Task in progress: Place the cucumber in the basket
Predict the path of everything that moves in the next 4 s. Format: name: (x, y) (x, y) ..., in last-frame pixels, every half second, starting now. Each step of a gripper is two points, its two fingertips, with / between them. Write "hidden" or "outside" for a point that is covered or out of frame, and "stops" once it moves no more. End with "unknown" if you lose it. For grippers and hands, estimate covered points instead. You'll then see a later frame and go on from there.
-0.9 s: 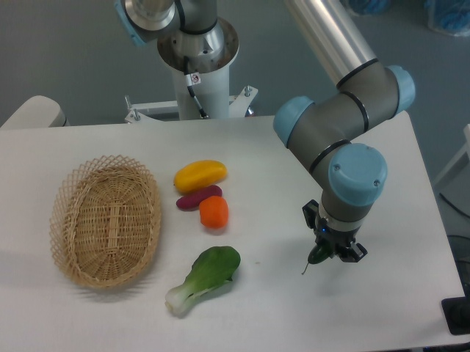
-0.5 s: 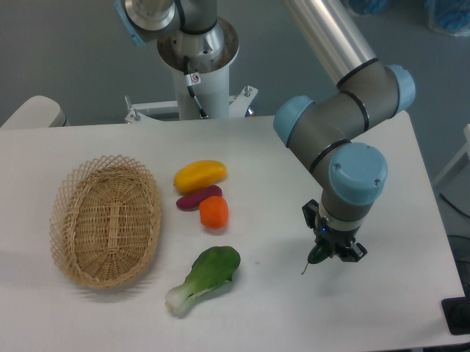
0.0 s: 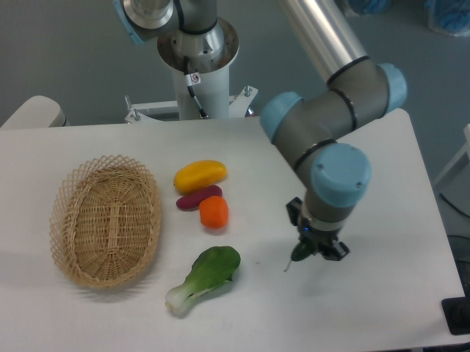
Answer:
dark green cucumber: (316, 232) (263, 230) (212, 221) (160, 212) (120, 207) (118, 213) (117, 219) stops
gripper: (320, 251)/(310, 240) (261, 251)/(251, 242) (188, 233)/(179, 224) (134, 226)/(125, 218) (108, 223)/(99, 216) (112, 230)/(87, 208) (114, 237)/(84, 214) (158, 239)/(124, 219) (233, 235)/(199, 210)

